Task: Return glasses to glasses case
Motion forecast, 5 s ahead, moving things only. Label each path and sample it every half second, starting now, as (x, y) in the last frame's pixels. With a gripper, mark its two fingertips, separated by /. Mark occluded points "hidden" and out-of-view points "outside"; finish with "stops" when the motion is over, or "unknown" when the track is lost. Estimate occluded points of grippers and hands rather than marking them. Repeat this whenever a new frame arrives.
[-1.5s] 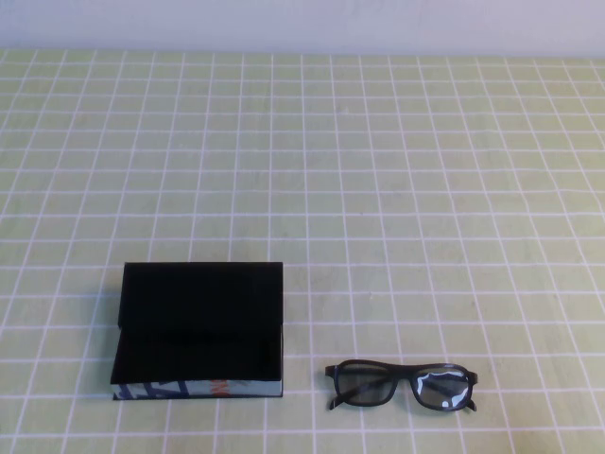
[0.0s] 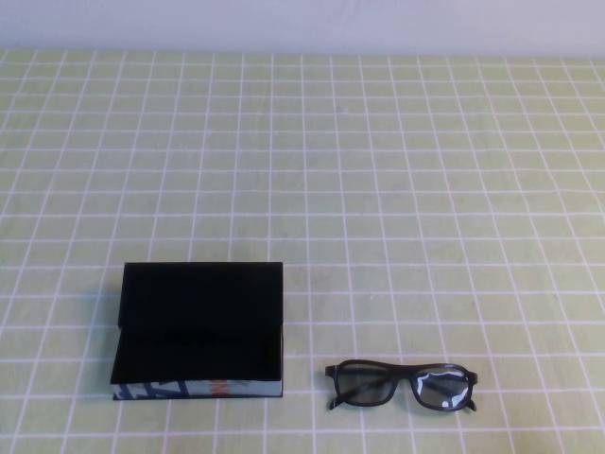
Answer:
robot's right gripper: outside outside outside (587, 401)/(587, 401) (556, 397)/(556, 397) (410, 415)/(410, 415) (411, 385)/(408, 358) (406, 390)/(400, 349) (403, 391)/(397, 350) (405, 388)/(400, 358) (413, 389)/(411, 380)

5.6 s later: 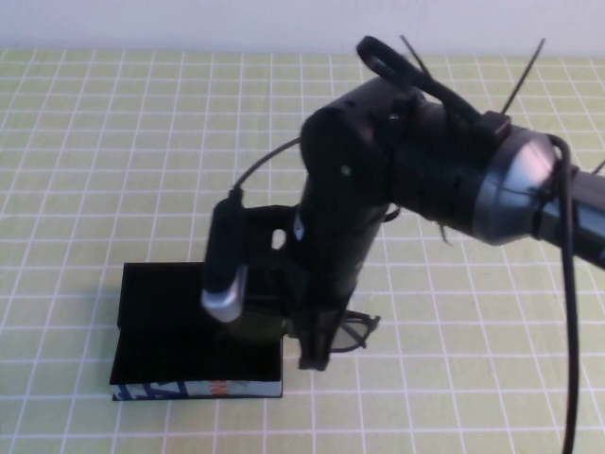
black glasses: (299, 327) (220, 339) (208, 344) (208, 352) (196, 344) (199, 351) (199, 356) (200, 359) stops
robot's right gripper: (302, 329)/(302, 325) (208, 348)/(208, 343) (212, 352)/(212, 347) (211, 354)/(211, 350) (197, 345)/(197, 340) (200, 354)/(200, 350) (203, 362)/(203, 358) (203, 364)/(204, 358) (204, 352)/(206, 322) (238, 271)/(238, 270) (270, 223)/(270, 223)

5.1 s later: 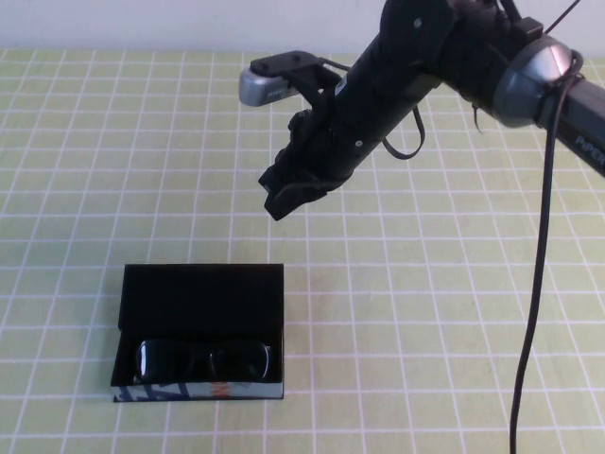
black glasses case: (200, 333) (200, 333) (200, 333) (200, 333) (201, 331) (202, 329) (202, 333) (200, 355) (198, 359) stops
robot's left gripper: outside outside (163, 416)/(163, 416) (197, 399)/(197, 399) (199, 397)/(199, 397) (197, 397)/(197, 397) (197, 397)/(197, 397) (190, 389)/(190, 389) (133, 364)/(133, 364) outside outside
robot's right gripper: (274, 211)/(274, 211) (269, 198)/(269, 198) (271, 204)/(271, 204) (272, 212)/(272, 212) (262, 208)/(262, 208) (263, 260)/(263, 260) (248, 271)/(248, 271) (227, 319)/(227, 319) (239, 362)/(239, 362) (243, 345)/(243, 345) (325, 325)/(325, 325)

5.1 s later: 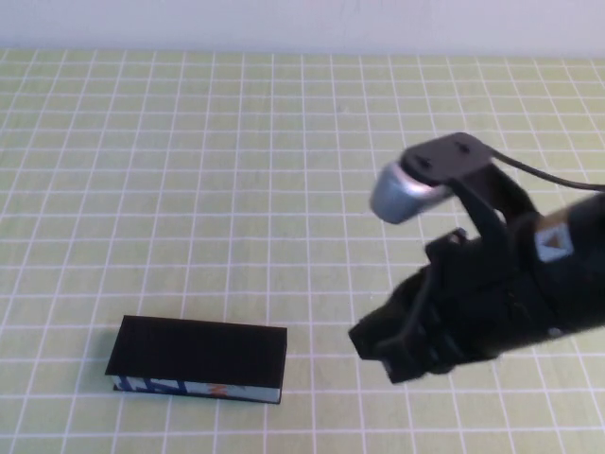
robot's right gripper: (362, 341)/(362, 341) (535, 398)/(535, 398) (544, 452)/(544, 452) outside outside outside stops

